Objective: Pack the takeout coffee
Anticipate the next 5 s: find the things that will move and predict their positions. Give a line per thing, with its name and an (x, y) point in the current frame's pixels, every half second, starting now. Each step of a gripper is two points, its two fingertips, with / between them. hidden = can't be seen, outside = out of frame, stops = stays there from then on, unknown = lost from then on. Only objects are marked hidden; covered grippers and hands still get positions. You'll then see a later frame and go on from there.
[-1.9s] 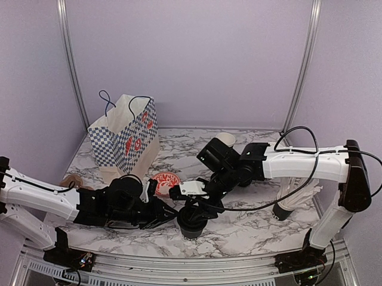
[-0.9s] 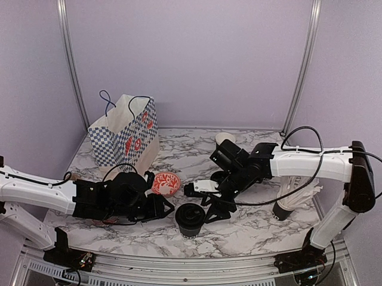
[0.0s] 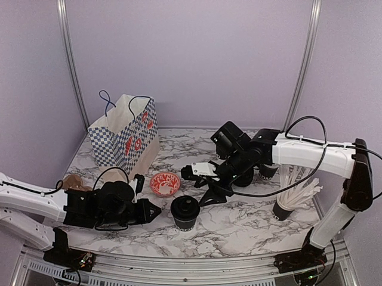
black coffee cup with lid: (185, 213) (184, 213) (185, 214) (187, 216) (189, 218) (189, 219) (184, 226) (184, 226) (180, 223) stops
robot's left gripper: (158, 211)/(160, 211) (164, 211)/(165, 211) (171, 212)/(171, 212) (173, 211)/(173, 211) (168, 207)/(168, 207) (169, 193)/(180, 194) (165, 199)/(176, 199) (162, 211)/(177, 211) (161, 212)/(175, 212) (156, 208)/(166, 207) (164, 232)/(164, 232)
robot's right gripper: (200, 205)/(196, 188) (188, 211)/(183, 193) (184, 211)/(180, 197) (180, 213)/(176, 202) (186, 215)/(180, 201) (203, 224)/(197, 204) (201, 219)/(198, 199) (204, 218)/(200, 200) (197, 218)/(197, 201) (198, 190)/(202, 177) (206, 197)/(206, 184)

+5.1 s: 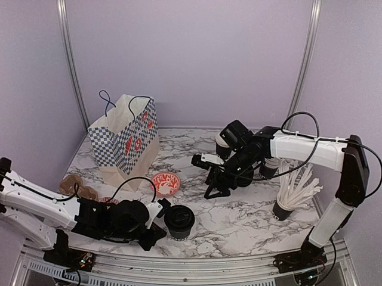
black coffee cup with lid: (179, 222) (197, 215) (198, 214) (197, 214) (197, 214) (197, 213) (199, 212) (201, 211) (204, 210) stops
robot's left gripper: (165, 234)/(166, 234) (196, 231)/(196, 231) (182, 215)/(188, 219) (157, 206)/(166, 202) (175, 210)/(181, 207) (182, 211)/(187, 209) (186, 212)/(190, 210) (190, 213)/(193, 210) (193, 211)/(196, 209) (195, 210)/(196, 208) (191, 212)/(192, 209)
robot's right gripper: (206, 197)/(207, 184) (212, 192)/(214, 179) (215, 196)/(216, 182) (208, 210)/(206, 192) (202, 217)/(198, 194) (201, 217)/(197, 197) (202, 216)/(198, 198) (204, 215)/(201, 198) (206, 214)/(204, 198) (207, 214)/(204, 197) (203, 213)/(201, 197)

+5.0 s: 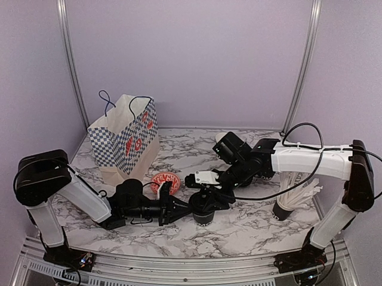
black coffee cup with lid: (203, 209) (207, 208) (207, 203) (203, 181) (201, 162) (202, 160) stops
black paper cup with white interior: (224, 147) (224, 147) (224, 147) (224, 147) (224, 147) (224, 147) (224, 147) (225, 141) (226, 133) (213, 156) (200, 198)
robot's left gripper: (191, 212)/(192, 209) (198, 210)/(199, 209) (186, 209)/(196, 203) (157, 176)/(170, 170) (148, 173)/(161, 168) (145, 177)/(159, 173) (145, 177)/(159, 173) (144, 180)/(158, 177) (144, 180)/(158, 177) (141, 173)/(156, 171) (133, 167)/(150, 164)
robot's right gripper: (203, 213)/(201, 197) (210, 212)/(208, 195) (208, 210)/(206, 193) (199, 193)/(198, 178) (200, 158)/(205, 147) (200, 155)/(208, 144) (215, 131)/(223, 123) (218, 146)/(222, 141) (220, 142)/(220, 142) (219, 124)/(219, 124) (208, 218)/(208, 218)

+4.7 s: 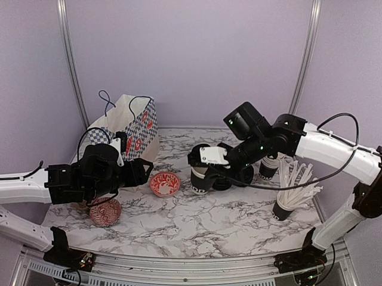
black paper cup with white interior: (202, 179) (199, 215) (198, 217) stops
robot's right gripper: (206, 177)/(206, 177) (203, 224)/(203, 223) (205, 223)/(201, 214) (233, 173)/(234, 168) (238, 184)/(239, 178) (238, 179)/(239, 174) (239, 180)/(240, 175) (238, 182)/(240, 177) (238, 183)/(240, 177) (240, 183)/(241, 180) (241, 176)/(241, 176)

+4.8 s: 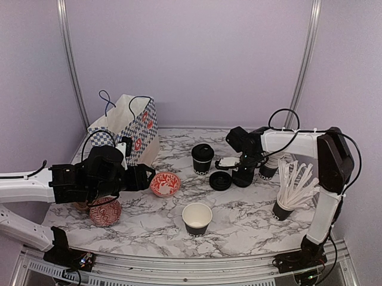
black plastic lid: (242, 175) (242, 160) (240, 156) (240, 156) (240, 156) (240, 156) (240, 156) (238, 147) (235, 136) (206, 180) (197, 210)
robot's left gripper: (138, 173)/(154, 172) (142, 172)/(158, 173) (149, 169)/(165, 171) (150, 172)/(166, 174) (152, 172)/(167, 175) (152, 173)/(168, 175) (153, 176)/(169, 178) (153, 176)/(169, 178) (152, 175)/(168, 177) (145, 173)/(161, 175) (141, 170)/(157, 171)
robot's right gripper: (241, 181)/(241, 181) (236, 158)/(236, 158) (240, 149)/(241, 148) (231, 148)/(241, 140) (233, 157)/(244, 149) (234, 158)/(246, 150) (235, 158)/(247, 151) (235, 158)/(245, 152) (230, 137)/(240, 129) (208, 195)/(206, 175) (201, 222)/(195, 202)

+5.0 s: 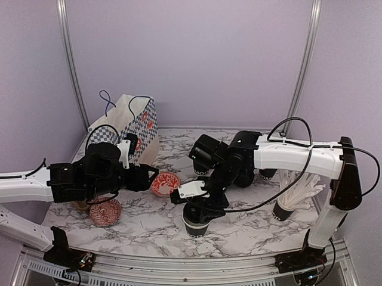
robot's left gripper: (141, 170)/(157, 171) (141, 171)/(157, 173) (141, 171)/(157, 173) (141, 172)/(157, 174) (141, 173)/(157, 175) (141, 174)/(158, 176) (142, 175)/(158, 176) (143, 176)/(159, 177) (148, 183)/(163, 184) (168, 210)/(182, 207) (177, 210)/(189, 207)
robot's right gripper: (201, 222)/(195, 202) (201, 223)/(194, 202) (200, 226)/(193, 205) (201, 226)/(193, 205) (200, 227)/(193, 206) (200, 225)/(193, 204) (200, 224)/(193, 200) (200, 226)/(193, 199) (199, 217)/(193, 190) (215, 187)/(218, 171) (211, 200)/(212, 192)

